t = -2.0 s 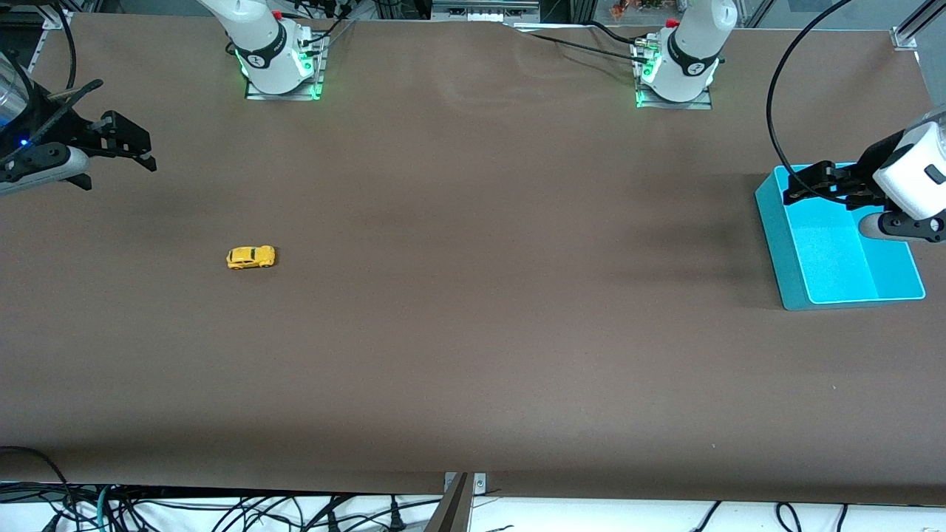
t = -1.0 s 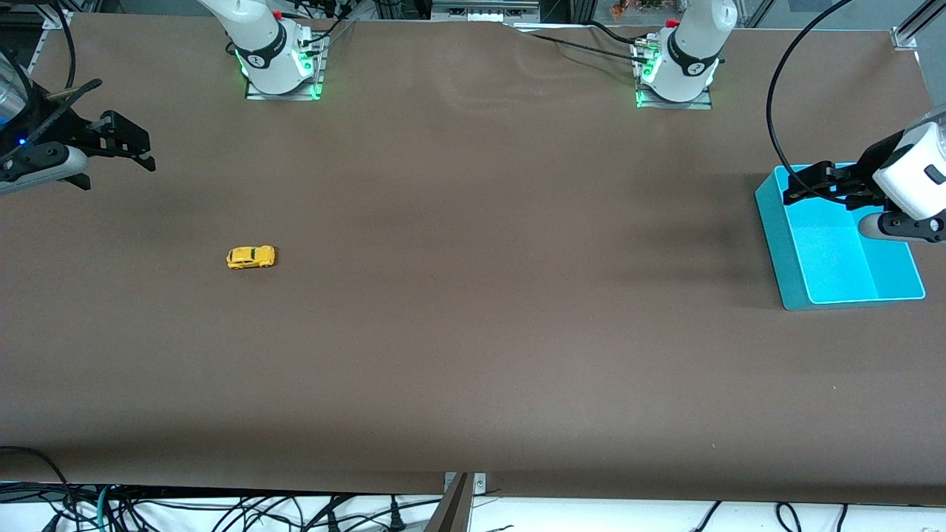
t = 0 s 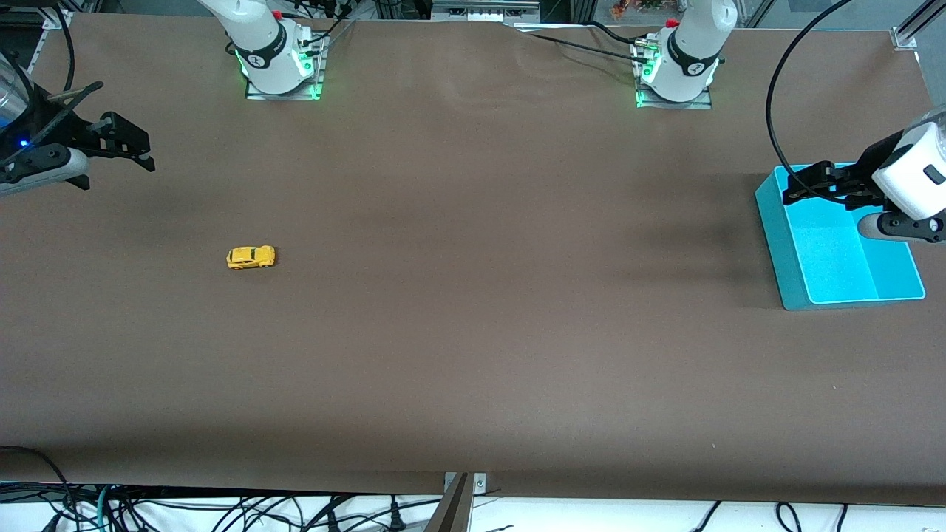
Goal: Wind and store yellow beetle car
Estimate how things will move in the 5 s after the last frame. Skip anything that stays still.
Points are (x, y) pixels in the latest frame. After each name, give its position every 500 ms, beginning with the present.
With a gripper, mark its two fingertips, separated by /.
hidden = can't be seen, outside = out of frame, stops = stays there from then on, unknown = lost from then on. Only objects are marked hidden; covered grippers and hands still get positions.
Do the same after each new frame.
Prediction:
robot's right gripper: (90, 184)/(149, 167) (86, 183)/(145, 167) (86, 183)/(145, 167) (87, 181)/(146, 165) (88, 181)/(147, 165) (97, 181)/(154, 165) (150, 210)/(199, 195) (195, 224)/(233, 202) (225, 260)/(243, 224) (238, 271)/(249, 234) (242, 268)/(252, 233)

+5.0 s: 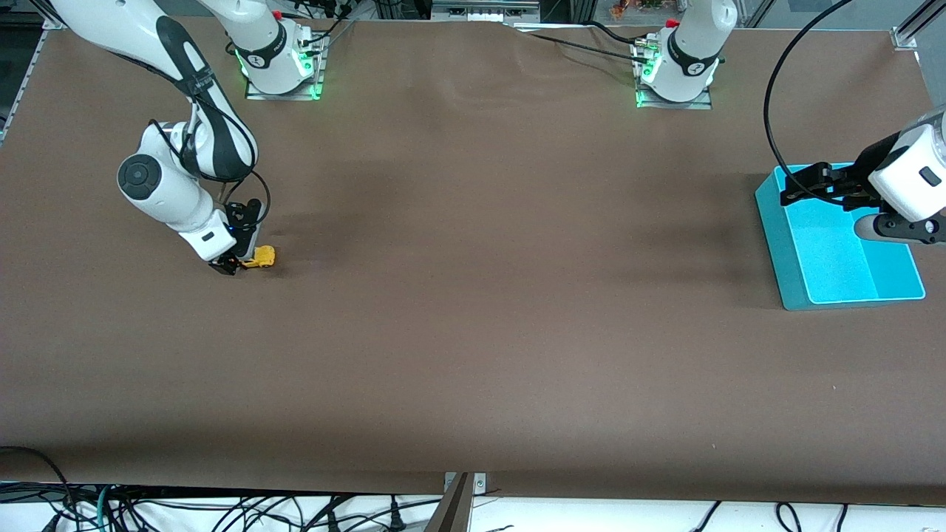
yellow beetle toy car: (251, 257) (251, 256) (252, 256) (274, 259) (287, 259) (282, 259) (254, 260) (207, 261) (198, 259) (270, 257) (408, 257)
robot's right gripper: (242, 268)/(252, 233) (245, 265)/(253, 239) (248, 261)/(252, 247) (276, 265)/(279, 251) (286, 265)/(288, 251) (285, 266)/(287, 251) (253, 269)/(255, 254) (190, 268)/(193, 254) (190, 268)/(193, 248) (206, 287)/(208, 250) (167, 287)/(172, 241)

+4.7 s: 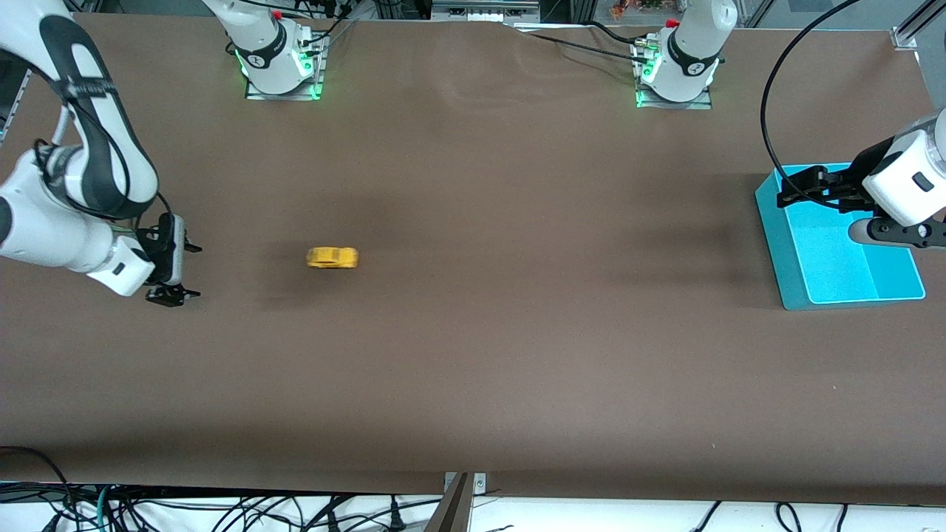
yellow beetle toy car: (333, 257) (480, 258) (627, 258) (745, 259) hidden (745, 259) (745, 259) (744, 259) (743, 260) (742, 260) (796, 241)
robot's left gripper: (782, 200)/(838, 206) (770, 203)/(822, 209) (741, 214)/(777, 241) (729, 241)/(750, 279) (728, 248)/(736, 287) (743, 250)/(748, 288) (749, 250)/(752, 286) (744, 245)/(745, 280) (742, 256)/(742, 273) (739, 252)/(739, 270) (789, 234)/(789, 254)
robot's right gripper: (195, 293)/(197, 252) (140, 278)/(149, 228) (98, 267)/(133, 219) (70, 232)/(129, 201) (91, 198)/(150, 192) (107, 186)/(165, 182) (104, 181)/(162, 171) stops

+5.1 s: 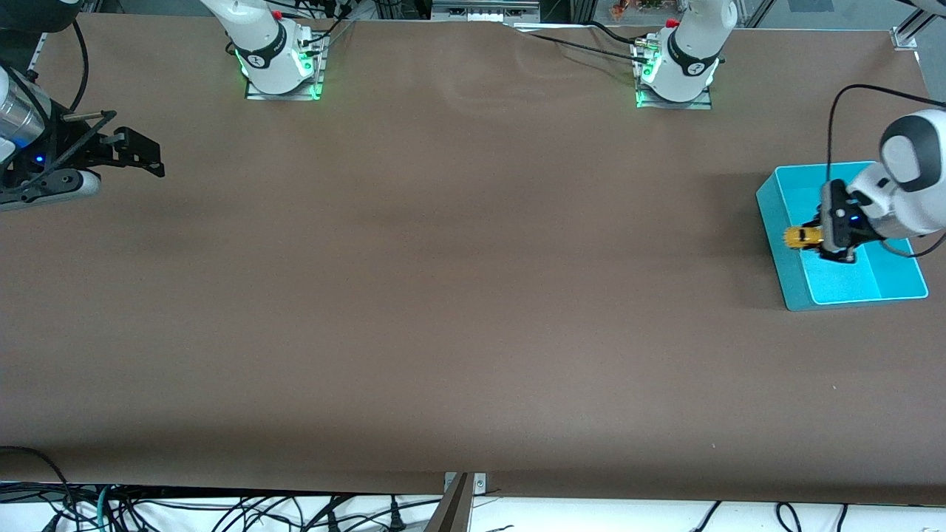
robot's left gripper: (808, 228)/(809, 247) (844, 214)/(847, 232) (818, 232)/(820, 249) (818, 231)/(824, 256) (853, 218)/(867, 257) (833, 216)/(861, 253) (803, 224)/(845, 256) (768, 213)/(818, 226) (762, 206)/(812, 208) stops

